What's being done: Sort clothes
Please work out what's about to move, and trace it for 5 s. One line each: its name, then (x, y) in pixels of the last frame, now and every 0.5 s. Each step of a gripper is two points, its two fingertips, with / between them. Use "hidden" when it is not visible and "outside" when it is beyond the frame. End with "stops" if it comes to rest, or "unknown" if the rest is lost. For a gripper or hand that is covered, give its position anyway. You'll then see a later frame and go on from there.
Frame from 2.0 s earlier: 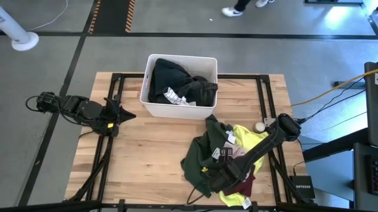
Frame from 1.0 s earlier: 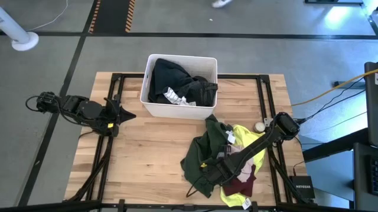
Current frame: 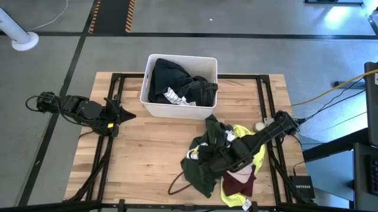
striped white sock: (199, 153) (193, 147) (189, 141) (183, 123) (177, 92) (182, 79) (183, 83) (184, 86) stops
robot's right gripper: (205, 151)/(205, 151) (195, 142)/(195, 142) (195, 141)/(195, 141) (188, 127)/(188, 126) (184, 87)/(185, 86) (184, 80)/(189, 75) (189, 117)/(194, 105) (209, 158)/(214, 145) (220, 167)/(226, 156) (225, 161)/(231, 151) (230, 163)/(238, 155)

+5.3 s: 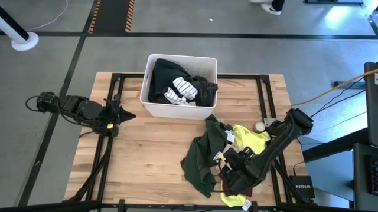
pink garment: (237, 163) (237, 163) (233, 161) (223, 153) (207, 140) (188, 140) (174, 152) (171, 157) (171, 158) (167, 154) (160, 147)
maroon garment: (239, 180) (239, 180) (238, 179) (233, 172) (223, 162) (218, 161) (211, 163) (207, 162) stops
robot's right gripper: (226, 166)/(234, 159) (228, 162)/(233, 157) (229, 161)/(229, 161) (220, 156)/(220, 156) (208, 135)/(208, 134) (186, 142)/(186, 141) (170, 157)/(171, 154) (163, 163)/(166, 155) (168, 161)/(170, 154) (169, 158)/(169, 157) (165, 142)/(165, 142)

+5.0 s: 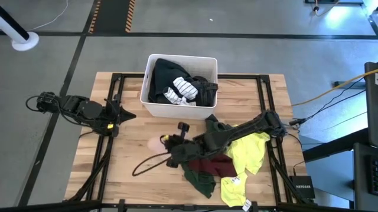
pink garment: (160, 147) (167, 107) (172, 74) (176, 77) (183, 80) (182, 90) stops
robot's right gripper: (165, 140)/(165, 140) (168, 103)/(168, 102) (172, 68)/(173, 67) (171, 68)/(176, 64) (175, 78)/(182, 72) (190, 95)/(195, 88) (194, 133)/(198, 125) (197, 162)/(199, 153) (201, 156)/(203, 148) (199, 157)/(200, 149) (204, 153)/(204, 153)

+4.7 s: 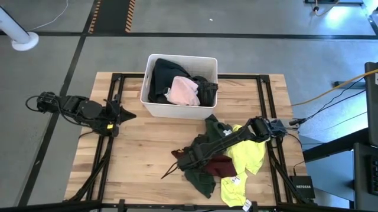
maroon garment: (206, 162) (205, 159) (204, 156) (184, 130) (173, 94) (182, 63) (183, 73) (184, 80) stops
robot's right gripper: (201, 156)/(202, 149) (201, 153)/(201, 153) (188, 141)/(188, 141) (179, 119)/(179, 118) (170, 78)/(170, 78) (182, 26)/(183, 26) (181, 51)/(181, 51) (181, 76)/(182, 75) (178, 77)/(185, 69) (185, 123)/(190, 113) (199, 163)/(203, 154)

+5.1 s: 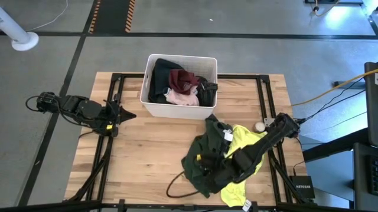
pale pink sock: hidden hidden hidden hidden (200, 167) (183, 140) (161, 99) (159, 93) (153, 94) stops
robot's right gripper: (202, 168)/(206, 158) (216, 180)/(218, 171) (219, 172)/(221, 164) (218, 171)/(218, 171) (205, 169)/(205, 169) (182, 139)/(182, 138) (162, 90)/(162, 89) (161, 86)/(164, 82) (173, 139)/(175, 130) (202, 180)/(204, 171) (218, 182)/(219, 173)

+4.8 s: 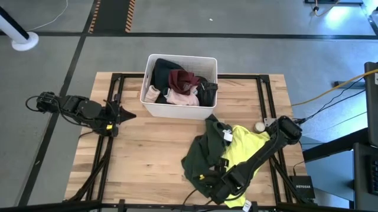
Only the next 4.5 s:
neon yellow shirt: (242, 163) (244, 161) (246, 160) (245, 160) (246, 160) (247, 160) (247, 160) (244, 161) (238, 164) (232, 167)
robot's right gripper: (211, 183)/(213, 174) (232, 174)/(235, 166) (242, 174)/(245, 166) (216, 184)/(218, 175) (239, 177)/(242, 169) (230, 182)/(233, 173) (235, 176)/(238, 168) (239, 172)/(239, 171) (231, 180)/(231, 180) (212, 153)/(213, 153)

